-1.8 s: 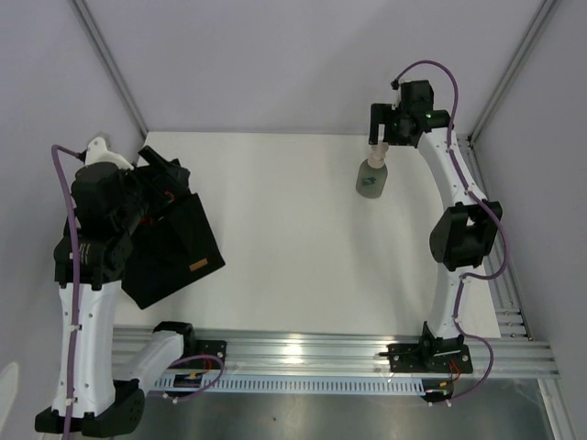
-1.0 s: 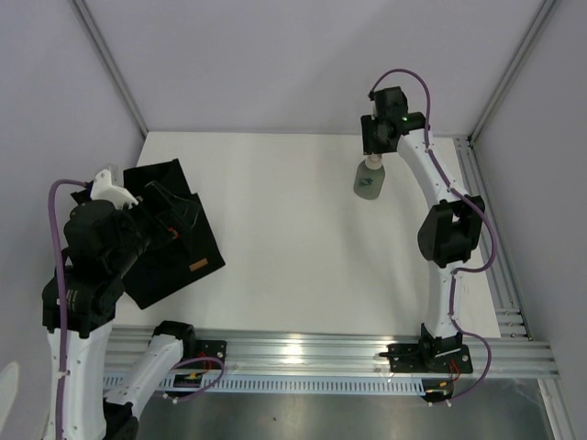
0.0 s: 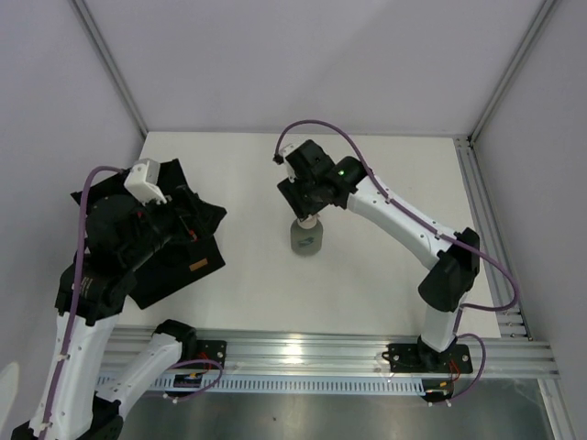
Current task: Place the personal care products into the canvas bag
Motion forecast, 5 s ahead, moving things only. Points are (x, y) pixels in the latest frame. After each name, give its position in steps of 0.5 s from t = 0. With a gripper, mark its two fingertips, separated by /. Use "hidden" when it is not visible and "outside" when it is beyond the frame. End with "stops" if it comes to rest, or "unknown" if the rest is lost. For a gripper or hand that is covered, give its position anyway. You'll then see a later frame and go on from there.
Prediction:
grey-green pump bottle: (306, 233) (303, 260) (307, 269) (312, 270) (312, 270) (312, 270) (312, 270) (312, 270) (303, 265) (275, 243) (231, 206)
robot's left gripper: (194, 213)/(224, 209) (207, 217)/(235, 218) (211, 227)/(238, 231) (224, 229)/(249, 239) (264, 238)/(284, 255) (287, 244)/(305, 264) (306, 246)/(321, 266) (314, 248)/(327, 266) (311, 246)/(322, 258) (276, 212)/(292, 222) (218, 157)/(239, 163)
robot's right gripper: (300, 213)/(314, 203) (300, 250)/(311, 237) (302, 257)/(312, 242) (298, 245)/(315, 226) (373, 162)/(404, 156) (390, 161)/(423, 157) (402, 157)/(436, 154) (409, 158)/(443, 157) (410, 161)/(444, 159) (400, 156)/(432, 155) (388, 151)/(417, 152)

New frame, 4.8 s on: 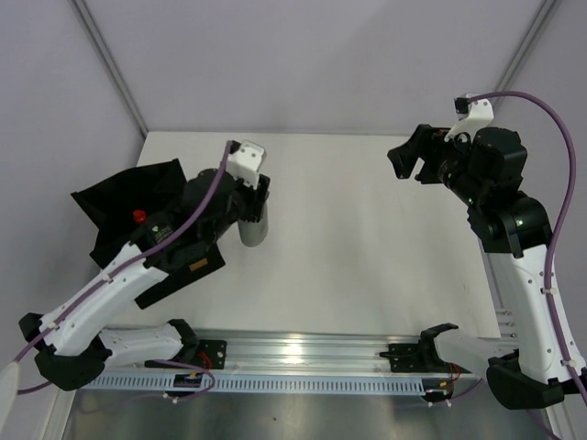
grey-green pump bottle: (253, 218) (179, 177) (144, 177) (152, 187) (153, 200) (153, 204) (148, 204) (147, 204) (153, 208) hidden hidden
robot's left gripper: (248, 183)/(266, 191) (154, 106)/(180, 108) (106, 125)/(130, 121) (118, 148)/(139, 143) (130, 158)/(149, 153) (139, 167)/(156, 162) (133, 171)/(151, 165) (125, 186)/(144, 180) (131, 194)/(149, 187) (138, 199)/(156, 193) (142, 205)/(162, 197)
robot's right gripper: (391, 151)/(421, 152) (384, 151)/(412, 153) (379, 152)/(406, 155) (373, 152)/(399, 157) (368, 150)/(392, 155) (366, 152)/(390, 158) (366, 149)/(390, 155) (363, 153)/(387, 159) (364, 155)/(388, 160) (363, 157)/(386, 162) (362, 159)/(386, 164)

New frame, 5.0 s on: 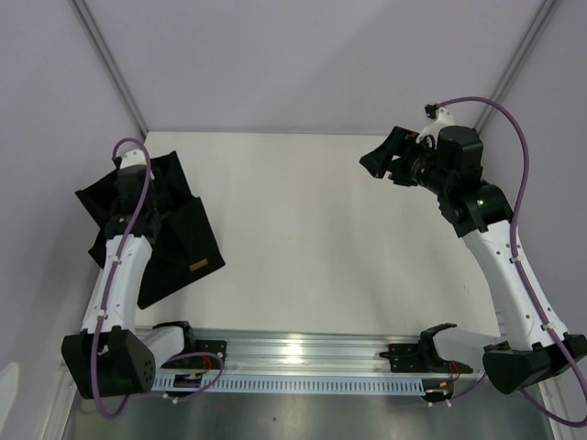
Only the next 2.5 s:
robot's left gripper: (142, 205)/(162, 197) (128, 185)/(156, 173) (164, 130)/(197, 116) (255, 215)/(285, 217) (243, 241)/(269, 244) (245, 241)/(271, 243)
robot's right gripper: (362, 159)/(386, 164) (363, 158)/(386, 164) (355, 171)/(384, 176) (356, 200)/(388, 200) (349, 224)/(378, 224) (348, 216)/(377, 216)

